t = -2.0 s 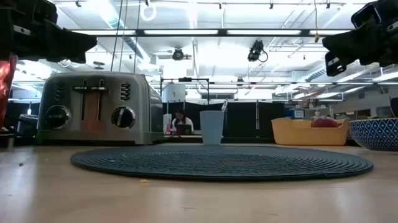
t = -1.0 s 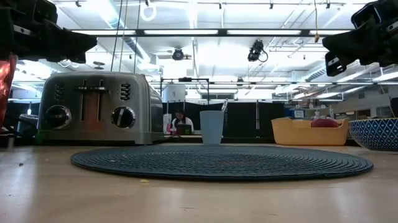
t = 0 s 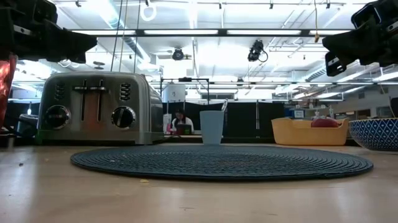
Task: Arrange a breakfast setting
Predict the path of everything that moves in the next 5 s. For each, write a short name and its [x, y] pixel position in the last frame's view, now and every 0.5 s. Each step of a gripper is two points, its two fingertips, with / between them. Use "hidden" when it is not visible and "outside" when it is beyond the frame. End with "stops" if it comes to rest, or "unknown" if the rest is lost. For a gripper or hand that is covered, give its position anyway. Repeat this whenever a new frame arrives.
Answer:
robot's left gripper: [99, 45]/[97, 44] [99, 45]/[97, 44] [99, 45]/[97, 44] [99, 45]/[97, 44] [99, 40]/[97, 39] [102, 26]/[101, 25] [117, 7]/[116, 5] outside [146, 12]/[147, 9] [144, 8]/[144, 5] outside
robot's right gripper: [321, 42]/[320, 44] [321, 42]/[320, 44] [321, 42]/[320, 44] [321, 42]/[320, 44] [321, 42]/[320, 44] [317, 7]/[316, 9] [294, 17]/[294, 17] [316, 71]/[317, 72] [342, 106]/[354, 107] [357, 131]/[369, 128] [366, 140]/[369, 139]

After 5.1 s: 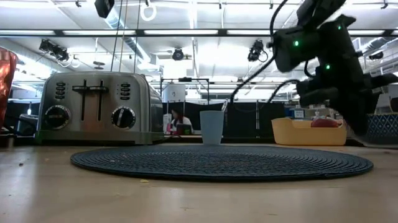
blue patterned bowl: [389, 129] [278, 87] [221, 118] [214, 124] [207, 131] stops
dark round woven placemat: [221, 162] [221, 162] [221, 162] [216, 161] [211, 161] stops
robot's right gripper: [366, 135]/[367, 134] [279, 88]/[279, 88] [246, 128]/[244, 127] [237, 139]/[234, 137] [235, 127]/[226, 123] [270, 62]/[262, 66] outside/[387, 25] outside outside outside outside

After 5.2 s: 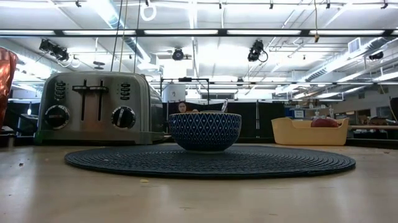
blue patterned bowl: [205, 132] [205, 132] [205, 132] [205, 132] [205, 132] [205, 132] [205, 132] [205, 132] [205, 126] [204, 120] [214, 126]
translucent green plate: hidden hidden hidden [209, 37] [159, 90] [108, 144] [113, 153] [113, 153] [109, 153] [106, 154] [118, 153]
robot's right gripper: outside outside outside [256, 68]/[256, 68] [184, 127]/[184, 127] [182, 145]/[185, 147] [207, 111]/[231, 120] [223, 104]/[244, 109] [229, 131]/[238, 132] [234, 118]/[237, 119] [236, 132]/[240, 133]

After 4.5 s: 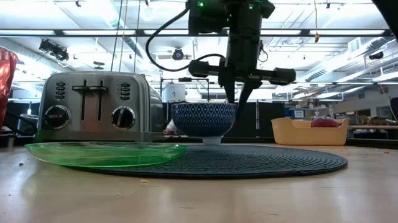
blue patterned bowl: [204, 120] [214, 126] [221, 132] [219, 131] [212, 130] [215, 132] stops
dark round woven placemat: [203, 160] [212, 160] [220, 160] stops
translucent green plate: [106, 154] [118, 153] [128, 153] stops
robot's right gripper: [234, 118]/[237, 119] [236, 132]/[240, 133] [251, 134]/[257, 134] [251, 133]/[253, 133] [241, 132]/[244, 132] [237, 127]/[254, 129] [240, 65]/[261, 73] [249, 24]/[264, 37] [248, 27]/[259, 39] [251, 42]/[262, 54] [243, 38]/[255, 52]

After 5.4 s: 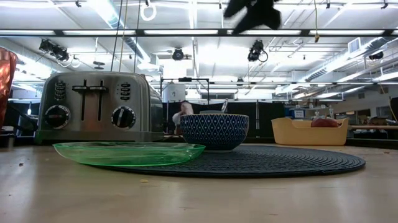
robot's right gripper: [225, 18]/[232, 34] outside outside outside outside/[233, 12] outside outside outside outside outside outside

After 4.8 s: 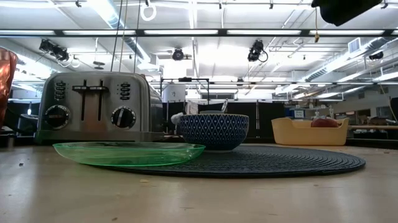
blue patterned bowl: [215, 132] [215, 132] [215, 132] [215, 132] [215, 132] [215, 132] [215, 132] [215, 132] [215, 132] [219, 130] [226, 127]
Honey Bunches of Oats cereal box: hidden hidden hidden hidden [317, 3] [307, 16] [302, 28] [301, 48] [296, 52] [295, 55] [294, 59]
robot's right gripper: outside outside outside outside outside outside/[331, 6] [337, 11]/[328, 26] [332, 21]/[324, 35] [326, 21]/[318, 35] [323, 18]/[316, 31] [321, 21]/[314, 34]

